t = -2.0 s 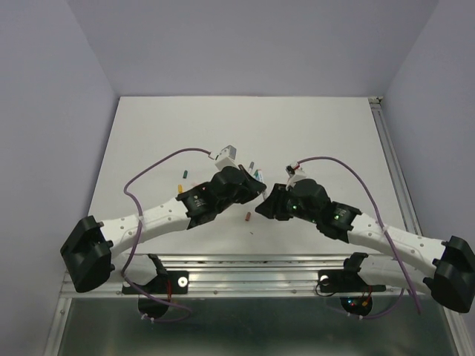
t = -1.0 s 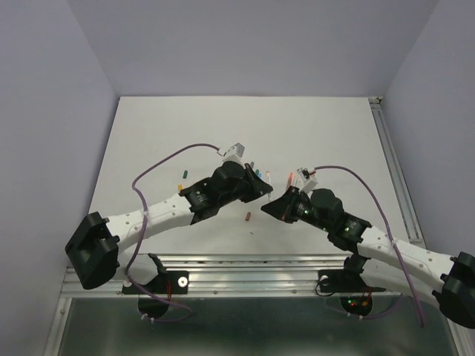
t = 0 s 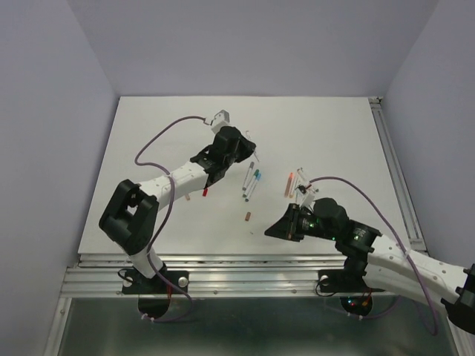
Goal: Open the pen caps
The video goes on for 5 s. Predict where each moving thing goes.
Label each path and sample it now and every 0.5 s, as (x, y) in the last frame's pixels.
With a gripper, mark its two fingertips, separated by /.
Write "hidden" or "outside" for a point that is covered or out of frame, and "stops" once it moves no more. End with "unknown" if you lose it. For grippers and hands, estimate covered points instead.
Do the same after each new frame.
white pen body with pink tip: (252, 146) (281, 180) (283, 181) (284, 182) (284, 182) hidden (284, 182) stops
robot's left gripper: (253, 146)/(253, 146) (282, 176)/(282, 176) (281, 177)/(284, 177) (280, 181)/(289, 181) (238, 158)/(261, 155) (195, 191)/(216, 181) (184, 198)/(203, 185) (181, 198)/(200, 185) (185, 199)/(204, 186) (204, 188)/(226, 180) (237, 158)/(259, 158)
robot's right gripper: (264, 233)/(265, 233) (286, 206)/(289, 206) (291, 206)/(294, 206) (293, 205)/(295, 206) (279, 205)/(281, 205) (235, 204)/(237, 204) (201, 201)/(203, 201) (199, 205)/(205, 204) (203, 204)/(215, 201) (257, 187)/(281, 190) (286, 189)/(308, 197)

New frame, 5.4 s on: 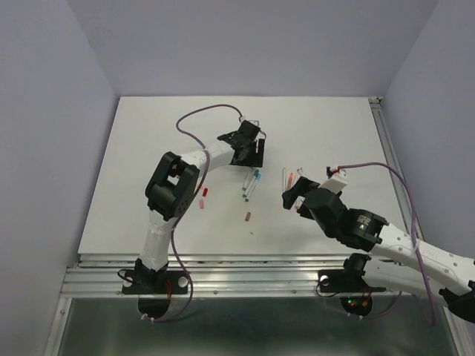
white pen body with grey tip: (248, 177) (247, 177) (244, 177) (240, 178) (229, 170) hidden hidden (281, 179) stops
grey pen cap: hidden hidden hidden hidden hidden (262, 183) hidden (275, 192) stops
robot's left gripper: (242, 163)/(259, 165) (242, 162)/(254, 164) (245, 164)/(247, 164) (240, 164)/(240, 164) (226, 148)/(226, 148) (241, 178)/(241, 178) (243, 179)/(243, 179) (247, 177)/(268, 175) (275, 165)/(295, 171) (274, 169)/(288, 173) (275, 172)/(283, 175)
robot's right gripper: (284, 193)/(307, 200) (287, 190)/(309, 198) (287, 190)/(309, 198) (288, 191)/(310, 199) (268, 200)/(287, 201) (244, 211)/(262, 208) (237, 207)/(255, 205) (269, 198)/(292, 204) (296, 195)/(318, 206) stops

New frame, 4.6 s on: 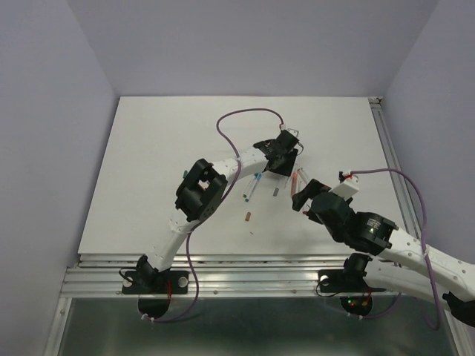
white pen body with grey tip: (281, 179) (279, 179) (272, 182) (258, 178) hidden (257, 189) (256, 187) (251, 171) (272, 190) (278, 195) (280, 196)
grey pen cap: (275, 192) (275, 192) (269, 195) (259, 191) hidden hidden hidden (266, 219) hidden hidden hidden
robot's left gripper: (275, 169)/(287, 173) (277, 173)/(282, 175) (271, 176)/(273, 177) (256, 166)/(259, 165) (254, 178)/(257, 177) (252, 177)/(254, 176) (251, 172)/(253, 170) (242, 154)/(244, 153) (277, 182)/(280, 182) (281, 183)/(287, 182) (261, 174)/(284, 173)
robot's right gripper: (294, 195)/(317, 205) (294, 197)/(316, 206) (293, 196)/(315, 205) (270, 205)/(289, 205) (248, 206)/(262, 204) (250, 205)/(255, 205) (250, 206)/(251, 206) (253, 233)/(254, 233) (289, 207)/(291, 208) stops

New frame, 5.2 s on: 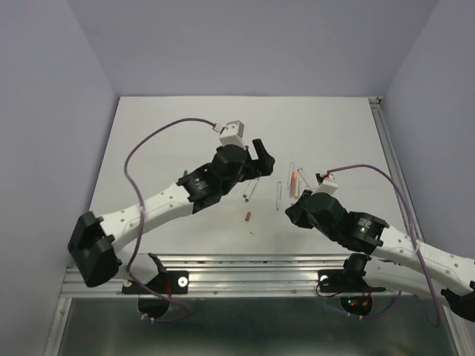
robot's left gripper: (249, 163)/(273, 160) (191, 204)/(212, 192) (177, 211)/(196, 196) (176, 213)/(196, 198) (177, 212)/(196, 198) (190, 203)/(211, 192) (224, 177)/(247, 173) (244, 168)/(265, 171) (247, 168)/(263, 171) (246, 169)/(259, 172) (243, 166)/(256, 167)
robot's right gripper: (287, 210)/(289, 210) (237, 212)/(239, 212) (200, 206)/(202, 206) (196, 208)/(200, 208) (193, 207)/(199, 206) (227, 192)/(251, 194) (277, 190)/(299, 198) (285, 193)/(307, 200) (286, 194)/(308, 201) (284, 192)/(306, 199) (281, 193)/(303, 200)

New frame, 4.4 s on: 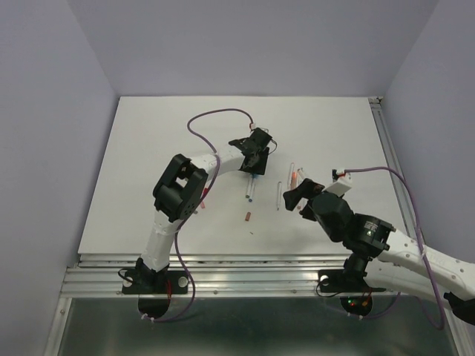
white pen body with green tip: (249, 185) (249, 185) (249, 185) (249, 186) (249, 186) (248, 187) (244, 185) (240, 183) (260, 218) (290, 218) (290, 218)
robot's left gripper: (247, 169)/(260, 172) (245, 168)/(258, 170) (241, 166)/(252, 167) (243, 166)/(255, 167) (243, 168)/(255, 169) (248, 174)/(251, 175) (243, 175)/(243, 175) (236, 160)/(236, 160) (250, 193)/(250, 193) (248, 190)/(248, 190) (238, 197)/(262, 190)
robot's right gripper: (285, 192)/(307, 200) (281, 193)/(303, 200) (281, 193)/(303, 200) (281, 193)/(303, 200) (282, 193)/(304, 199) (284, 192)/(306, 199) (283, 194)/(305, 200) (263, 205)/(283, 202) (245, 216)/(263, 211) (251, 215)/(270, 213) (274, 213)/(298, 215)

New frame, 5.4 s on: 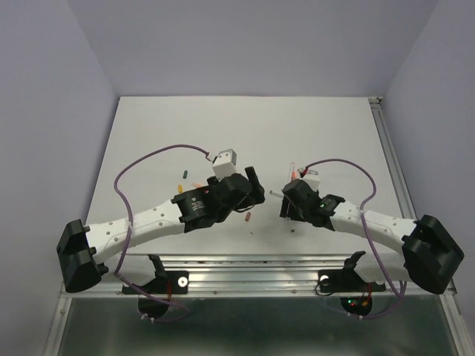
white pen body with green tip: (290, 218) (285, 219) (279, 220) (272, 217) (269, 214) (268, 214) (267, 214) (269, 213) (278, 239) (271, 222) (294, 199)
robot's left gripper: (238, 194)/(262, 189) (235, 195)/(260, 190) (242, 197)/(266, 192) (257, 195)/(278, 189) (263, 193)/(275, 189) (266, 192)/(269, 190) (265, 193)/(268, 192) (265, 190)/(268, 189) (236, 160)/(239, 158) (214, 184)/(217, 183) (204, 203)/(207, 201)
robot's right gripper: (282, 210)/(298, 213) (283, 217)/(285, 218) (278, 219)/(279, 219) (269, 212)/(270, 212) (266, 208)/(267, 208) (265, 209)/(265, 208) (260, 212)/(263, 211) (260, 214)/(261, 214) (269, 247)/(270, 246) (264, 224)/(266, 224) (288, 201)/(291, 201)

